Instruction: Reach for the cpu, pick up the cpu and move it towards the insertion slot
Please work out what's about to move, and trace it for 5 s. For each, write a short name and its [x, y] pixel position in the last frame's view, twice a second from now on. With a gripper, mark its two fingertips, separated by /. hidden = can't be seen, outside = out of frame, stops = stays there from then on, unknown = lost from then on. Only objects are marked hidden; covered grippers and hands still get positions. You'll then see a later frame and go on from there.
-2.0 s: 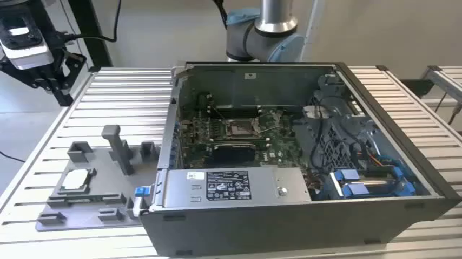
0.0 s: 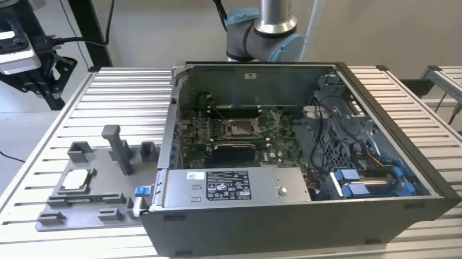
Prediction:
black two-finger gripper: [57, 109]/[61, 109] [53, 111]/[57, 111] [49, 113]/[53, 113] [45, 115]/[49, 115] [39, 115]/[53, 115] [33, 115]/[58, 114] [27, 114]/[61, 113] [29, 117]/[63, 116] [31, 120]/[64, 119] [33, 124]/[66, 123] [35, 127]/[68, 126]

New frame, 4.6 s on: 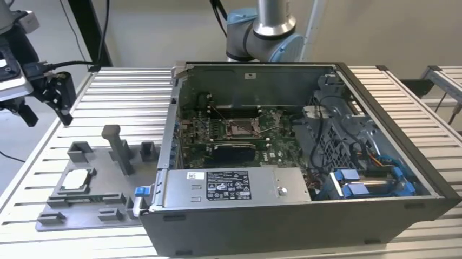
black two-finger gripper: [33, 125]/[66, 124] [36, 128]/[68, 127] [38, 132]/[70, 131] [41, 136]/[72, 135] [42, 140]/[73, 138] [44, 144]/[75, 143] [45, 148]/[76, 147] [46, 154]/[77, 152] [48, 158]/[78, 157] [49, 161]/[79, 160] [51, 164]/[81, 163]

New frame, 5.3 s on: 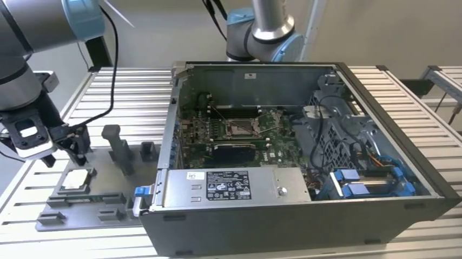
black two-finger gripper: [52, 165]/[82, 165] [54, 169]/[83, 167] [55, 171]/[84, 170] [57, 173]/[86, 172] [58, 175]/[87, 173] [59, 176]/[87, 175] [60, 178]/[88, 177] [61, 180]/[89, 178] stops

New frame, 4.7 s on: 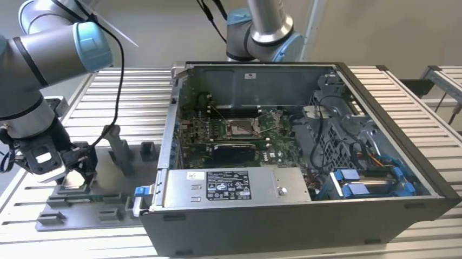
square silver CPU: [75, 179] [75, 179] [74, 177] [70, 173] [66, 168] [63, 164] [58, 158] [52, 151] [46, 143] [39, 135] [31, 127]
black two-finger gripper: [61, 182]/[89, 181] [63, 182]/[87, 181] [62, 180]/[85, 179] [59, 176]/[82, 175] [55, 172]/[79, 171] [52, 168]/[76, 167] [47, 162]/[71, 160] [41, 155]/[66, 153] [34, 146]/[60, 146] [26, 138]/[54, 137] [19, 129]/[48, 129]

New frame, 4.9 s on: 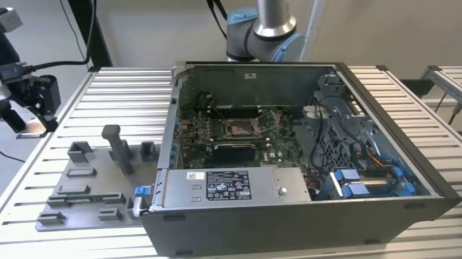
square silver CPU: [32, 129] [27, 121] [22, 112] [17, 104] [12, 96] [23, 94] [37, 94] [52, 94] [67, 94] [83, 93] [98, 92]
black two-finger gripper: [20, 131]/[49, 130] [15, 123]/[44, 123] [11, 115]/[39, 115] [6, 107]/[34, 107] [1, 99]/[29, 99] [11, 98]/[40, 98] [25, 98]/[55, 98] [39, 97]/[70, 97] [53, 97]/[84, 97] [69, 96]/[100, 97] [84, 96]/[115, 97]

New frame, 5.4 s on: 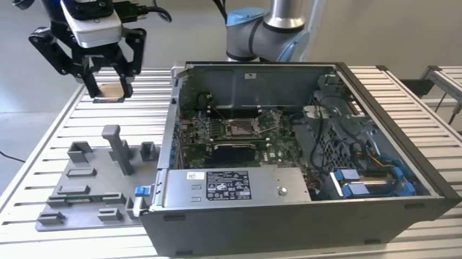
square silver CPU: [110, 92] [125, 91] [141, 91] [158, 91] [173, 91] [187, 91] [201, 91] [215, 91] [229, 91] [242, 91] [254, 91]
black two-finger gripper: [96, 96]/[126, 96] [110, 96]/[141, 96] [126, 96]/[157, 96] [143, 96]/[173, 96] [157, 96]/[188, 96] [172, 96]/[202, 96] [186, 96]/[216, 96] [201, 96]/[230, 96] [215, 96]/[244, 96] [229, 96]/[257, 96] [240, 96]/[269, 96]

